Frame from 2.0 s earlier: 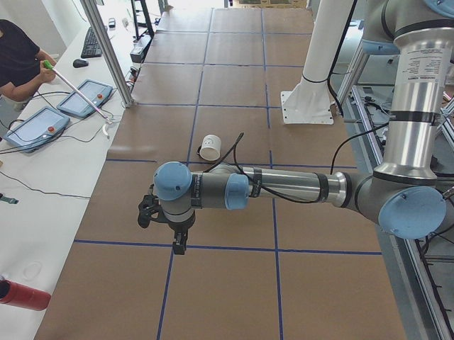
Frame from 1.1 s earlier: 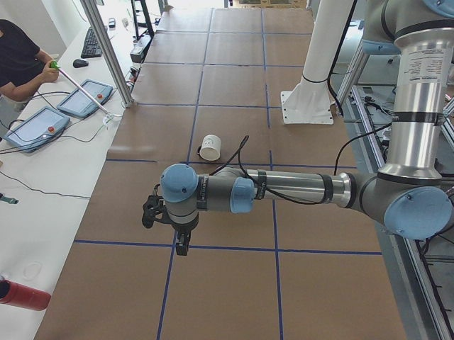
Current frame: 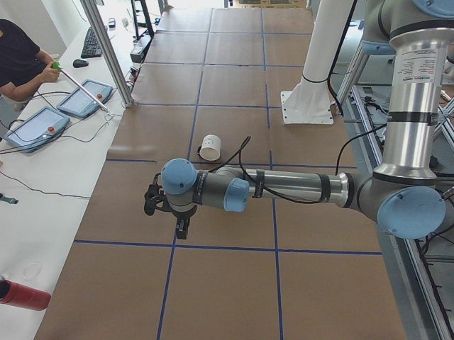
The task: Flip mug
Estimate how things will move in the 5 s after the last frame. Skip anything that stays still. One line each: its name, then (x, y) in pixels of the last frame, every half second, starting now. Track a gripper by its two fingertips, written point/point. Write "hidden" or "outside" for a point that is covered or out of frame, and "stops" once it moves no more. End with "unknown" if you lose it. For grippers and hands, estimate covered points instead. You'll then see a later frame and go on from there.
white mug with black handle: (210, 147) (210, 147) (210, 147) (210, 147) (210, 147) (210, 147) (210, 147) (210, 145) (211, 142) (210, 133) (206, 119)
black robot gripper: (181, 239)/(182, 236) (190, 211)/(190, 207) (199, 183)/(199, 179) (206, 161)/(206, 157) (210, 148)/(210, 141) (211, 145)/(212, 136) (212, 144)/(213, 135) (213, 142)/(213, 135) (214, 139)/(215, 135) (213, 131)/(213, 127) (207, 117)/(207, 113)

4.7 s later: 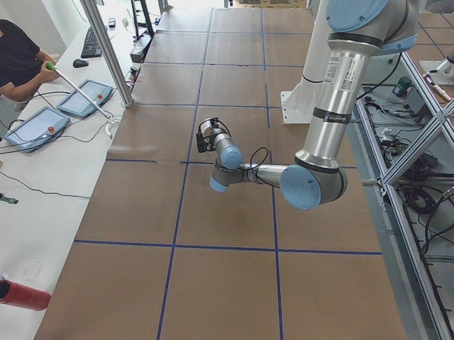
white mug with black handle: (210, 130) (205, 114) (204, 102) (213, 101) (219, 101) stops
black robot gripper: (212, 127)/(213, 123) (205, 112)/(205, 108) (203, 100)/(203, 96) (212, 97)/(213, 94) (218, 96)/(219, 93) (220, 93)/(220, 90) (220, 87)/(220, 84) (219, 82)/(220, 78) (212, 78)/(213, 74) (193, 86)/(193, 82) (167, 121)/(166, 115)

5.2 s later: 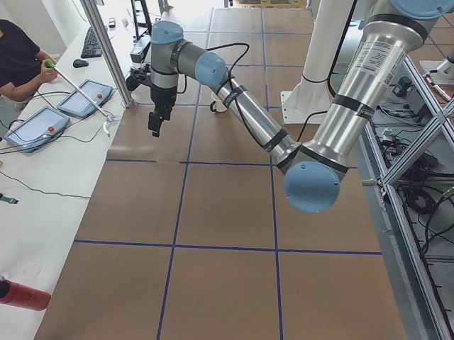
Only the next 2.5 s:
black robot gripper: (155, 137)/(153, 130) (156, 202)/(152, 196) (171, 232)/(171, 228) (190, 247)/(191, 242) (190, 252)/(190, 248) (190, 256)/(190, 252)

